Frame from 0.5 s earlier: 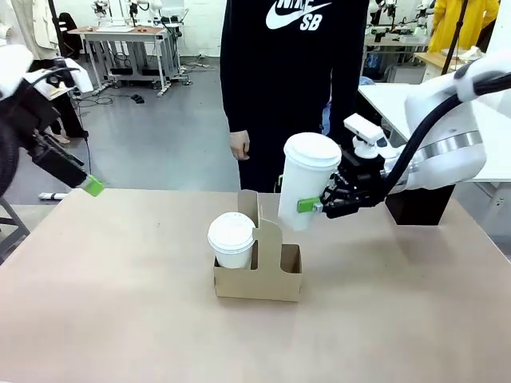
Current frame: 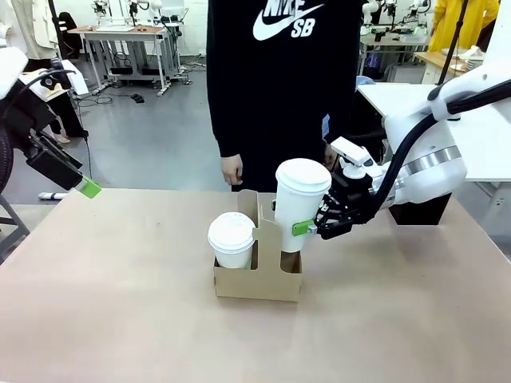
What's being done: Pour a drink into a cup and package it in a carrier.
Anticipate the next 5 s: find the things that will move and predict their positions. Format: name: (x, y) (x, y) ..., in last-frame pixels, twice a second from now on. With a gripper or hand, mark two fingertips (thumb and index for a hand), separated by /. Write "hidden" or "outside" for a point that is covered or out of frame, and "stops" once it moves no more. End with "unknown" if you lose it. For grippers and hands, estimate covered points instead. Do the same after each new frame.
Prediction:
white lidded paper cup: (299, 205) (295, 216) (290, 227) (285, 239) (284, 245) stops
hand on the left: (240, 177)/(240, 183) (231, 181)/(230, 187) (222, 186)/(220, 191) (213, 190)/(210, 195) (242, 189)/(238, 194) (247, 188)/(243, 192) (245, 188)/(241, 192) (244, 188)/(240, 192) (244, 188)/(240, 192) (247, 184)/(243, 189) (263, 164)/(261, 172)
hand on the right: (327, 162)/(329, 169) (321, 169)/(324, 177) (316, 177)/(319, 185) (311, 184)/(315, 192) (327, 184)/(329, 191) (333, 184)/(336, 190) (334, 186)/(336, 191) (333, 189)/(337, 193) stops
robot's right gripper: (274, 206)/(293, 227) (269, 221)/(288, 241) (262, 232)/(280, 251) (264, 245)/(281, 263) (264, 244)/(287, 266) (277, 231)/(299, 255) (307, 216)/(325, 240) (396, 194)/(395, 213) (423, 211)/(412, 227) stops

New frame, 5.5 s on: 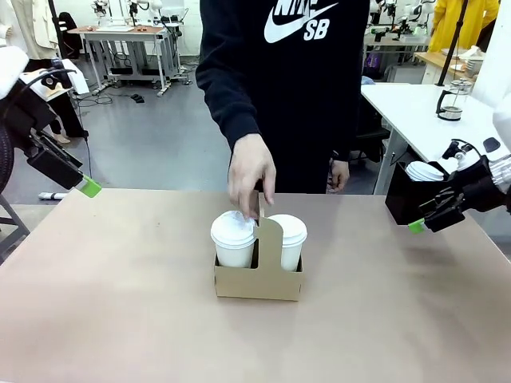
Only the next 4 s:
white lidded paper cup: (283, 248) (285, 231) (292, 148) (361, 101) (440, 94) (465, 101) hidden hidden hidden
white lidded paper cup: (236, 246) (240, 227) (276, 148) (365, 105) (412, 91) (447, 101) (457, 104) stops
brown cardboard cup carrier: (258, 258) (259, 242) (286, 158) (359, 115) (422, 101) (457, 107) (465, 109) stops
hand on the left: (271, 203)/(247, 219) (273, 187)/(265, 201) (302, 106)/(301, 114) (370, 64)/(370, 72) (436, 61)/(437, 68) (474, 69)/(471, 78) (482, 70)/(478, 82) (352, 158)/(349, 163) (364, 167)/(371, 169)
hand on the right: (334, 186)/(331, 191) (315, 162)/(313, 166) outside outside outside outside outside outside outside

